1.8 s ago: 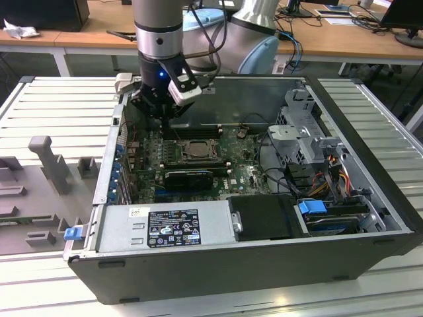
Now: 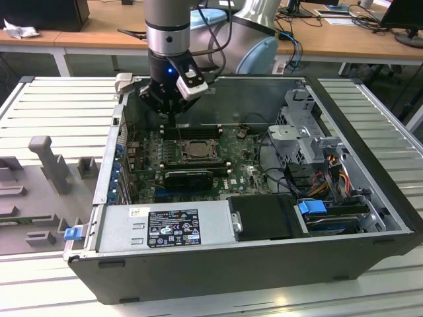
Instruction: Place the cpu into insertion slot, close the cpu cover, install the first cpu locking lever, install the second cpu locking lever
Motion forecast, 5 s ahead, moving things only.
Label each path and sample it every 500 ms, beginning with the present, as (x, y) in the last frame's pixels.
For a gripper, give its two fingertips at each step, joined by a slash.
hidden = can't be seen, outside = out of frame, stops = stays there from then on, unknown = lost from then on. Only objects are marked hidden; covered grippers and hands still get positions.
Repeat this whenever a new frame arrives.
first metal CPU locking lever: (179, 133) (184, 134) (188, 134) (192, 134) stops
gripper: (171, 126)/(171, 126) (174, 126)/(174, 126) (177, 126)/(176, 126) (180, 126)/(180, 126) (183, 126)/(182, 126) (185, 126)/(185, 126) (187, 126)/(187, 126) (189, 126)/(189, 126) (192, 126)/(191, 126) (195, 131)/(194, 131) (196, 130)/(196, 130)

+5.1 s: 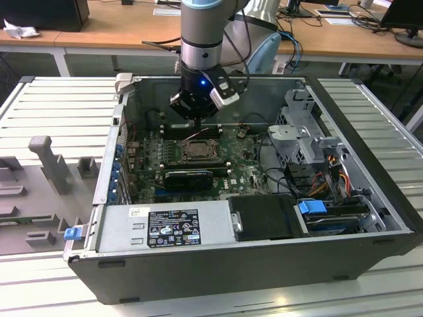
gripper: (197, 131)/(197, 131) (200, 132)/(200, 132) (203, 133)/(202, 133) (204, 134)/(204, 134) (204, 136)/(204, 136) (204, 137)/(204, 137) (204, 138)/(204, 138) (204, 139)/(204, 139) (204, 140)/(204, 140) (205, 135)/(204, 135) (205, 134)/(205, 135)

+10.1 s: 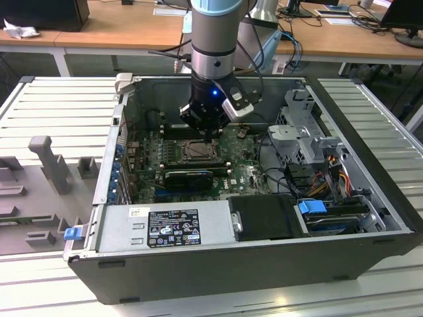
gripper: (207, 142)/(207, 142) (208, 143)/(207, 143) (208, 144)/(208, 144) (208, 145)/(208, 145) (208, 146)/(208, 146) (208, 147)/(208, 147) (209, 147)/(209, 147) (209, 150)/(209, 150) (209, 151)/(209, 151) (208, 153)/(208, 153) (205, 154)/(205, 154)

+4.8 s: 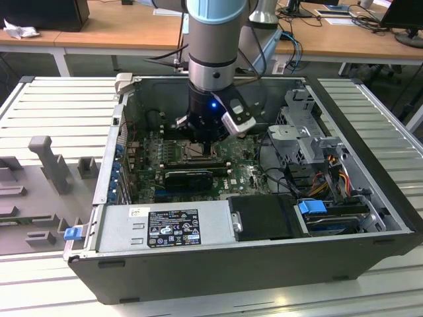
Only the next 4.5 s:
gripper: (207, 154)/(207, 154) (201, 156)/(201, 156) (195, 155)/(195, 155) (193, 159)/(193, 159) (189, 161)/(189, 161) (186, 163)/(185, 163) (182, 161)/(182, 161) stops

